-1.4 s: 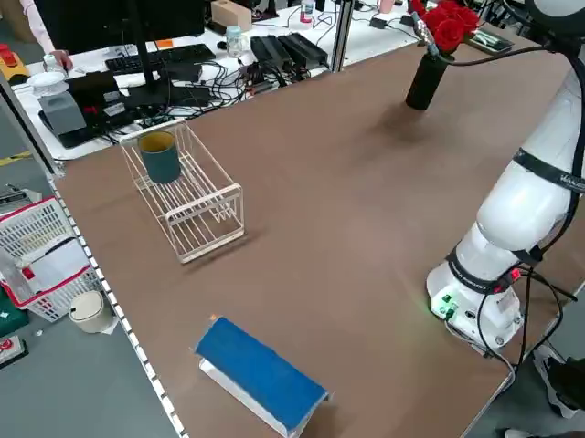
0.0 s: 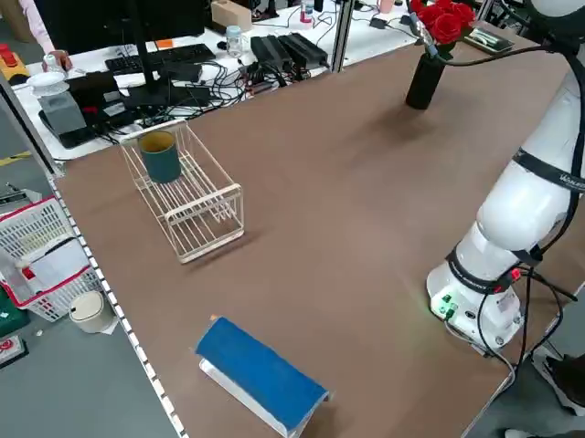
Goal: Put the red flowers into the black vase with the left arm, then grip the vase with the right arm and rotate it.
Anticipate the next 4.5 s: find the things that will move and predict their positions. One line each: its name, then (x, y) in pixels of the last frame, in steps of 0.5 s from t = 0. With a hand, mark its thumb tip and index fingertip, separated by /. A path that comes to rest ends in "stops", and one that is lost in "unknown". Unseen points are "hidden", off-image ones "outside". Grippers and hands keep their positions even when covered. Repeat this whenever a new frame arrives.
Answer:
human hand: (71, 67)/(66, 71) (71, 66)/(65, 71) (71, 66)/(65, 71) (70, 66)/(65, 70) outside outside outside (45, 51)/(38, 56) (55, 58)/(49, 62) (69, 66)/(63, 70)

